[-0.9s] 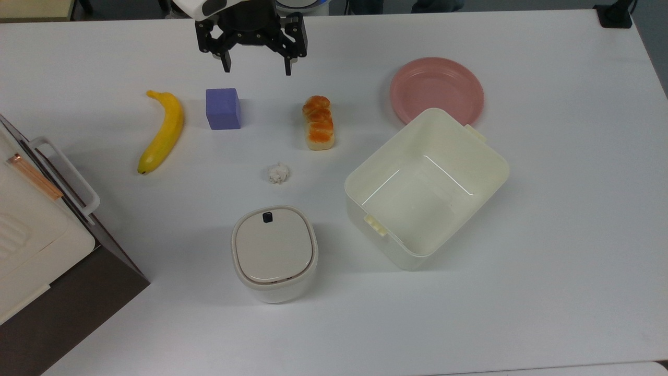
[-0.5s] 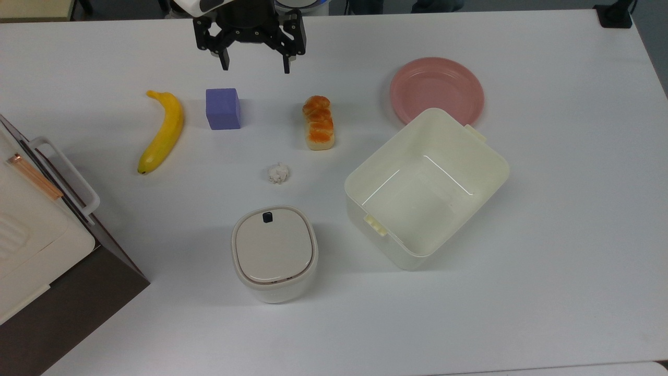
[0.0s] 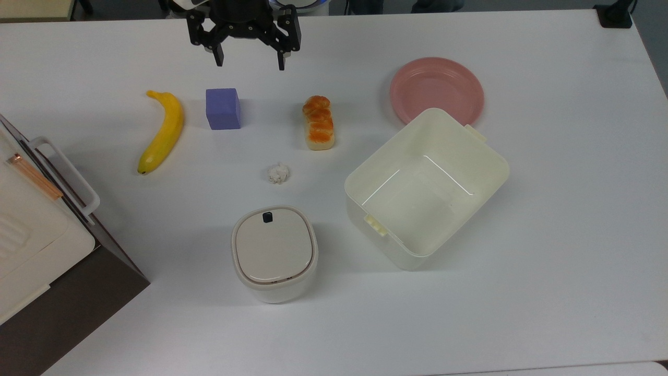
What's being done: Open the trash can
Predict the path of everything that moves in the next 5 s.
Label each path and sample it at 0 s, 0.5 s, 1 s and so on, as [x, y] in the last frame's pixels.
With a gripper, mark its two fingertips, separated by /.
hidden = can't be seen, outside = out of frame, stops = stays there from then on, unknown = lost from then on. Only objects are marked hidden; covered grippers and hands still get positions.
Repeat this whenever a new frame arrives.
gripper: [224, 64]/[280, 68] [225, 61]/[281, 65] [226, 61]/[282, 65] [231, 66]/[287, 68] [240, 70]/[295, 72] [246, 94]/[292, 96] [262, 165]/[268, 165] [270, 216]/[277, 216] [276, 228]/[282, 228] [265, 192]/[276, 192] [243, 80]/[295, 82]

